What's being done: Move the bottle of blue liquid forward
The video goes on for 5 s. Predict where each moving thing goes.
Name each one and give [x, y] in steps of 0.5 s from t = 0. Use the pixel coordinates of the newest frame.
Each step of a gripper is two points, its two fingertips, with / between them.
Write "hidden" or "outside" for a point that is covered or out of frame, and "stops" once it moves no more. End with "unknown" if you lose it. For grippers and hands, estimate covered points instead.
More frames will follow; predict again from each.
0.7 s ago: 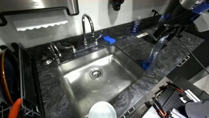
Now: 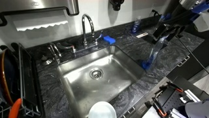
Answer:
clear bottle of blue liquid: [153, 54] [153, 54] [153, 54] [153, 54] [153, 54] [152, 53] [150, 47] [144, 38] [138, 33] [134, 33] [130, 33]
robot gripper: [153, 42]/[167, 41] [153, 43]/[166, 44] [153, 45]/[165, 47] [153, 45]/[163, 48] [153, 45]/[161, 48] [153, 45]/[160, 49] [151, 39]/[158, 43] [145, 29]/[151, 33] [138, 25]/[145, 28] [134, 25]/[140, 28] [129, 25]/[136, 28]

